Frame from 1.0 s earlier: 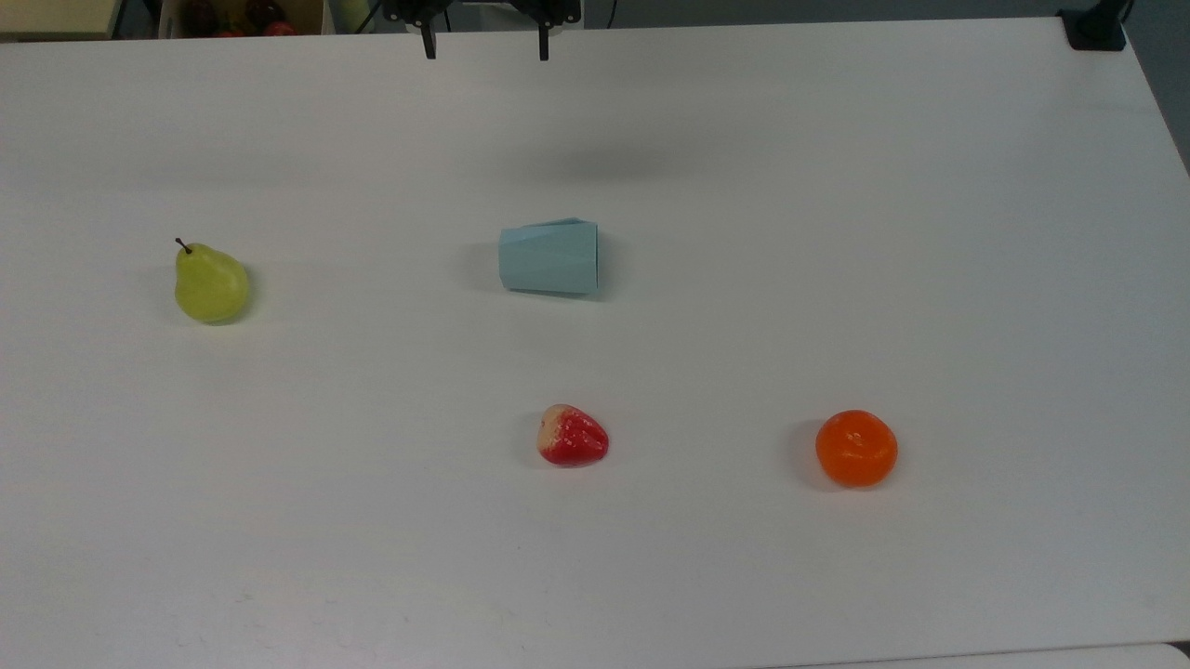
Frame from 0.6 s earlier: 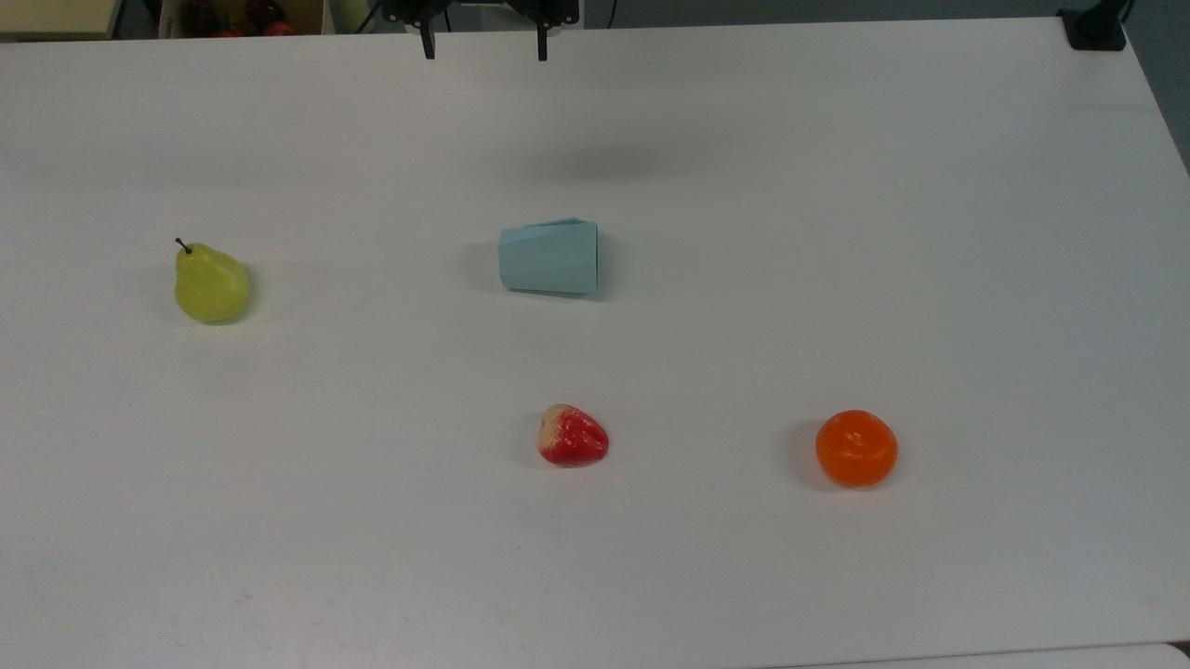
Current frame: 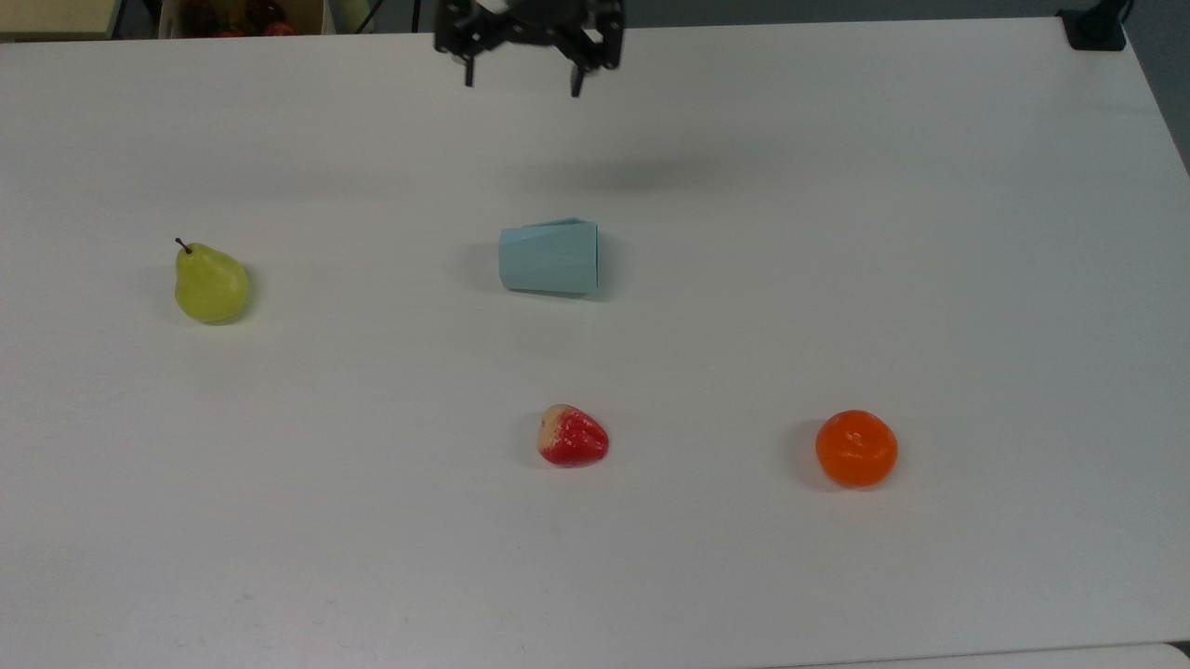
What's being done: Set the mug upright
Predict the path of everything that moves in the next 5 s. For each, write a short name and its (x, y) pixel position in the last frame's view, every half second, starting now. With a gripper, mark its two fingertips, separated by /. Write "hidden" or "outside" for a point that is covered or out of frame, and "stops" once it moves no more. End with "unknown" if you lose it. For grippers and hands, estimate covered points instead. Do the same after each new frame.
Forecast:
teal faceted mug: (550, 258) (550, 258) (550, 258) (550, 258) (550, 258) (555, 248) (558, 239) (583, 227) (619, 252) (619, 264) (615, 264)
gripper: (475, 80)/(571, 89) (540, 156)/(620, 178) (560, 195)/(625, 226) (535, 217)/(595, 247) (530, 231)/(570, 251) (531, 235)/(541, 240) (518, 229)/(523, 231) (546, 218)/(552, 219) (579, 257)/(585, 256) (579, 263)/(597, 261) (555, 252)/(604, 249)

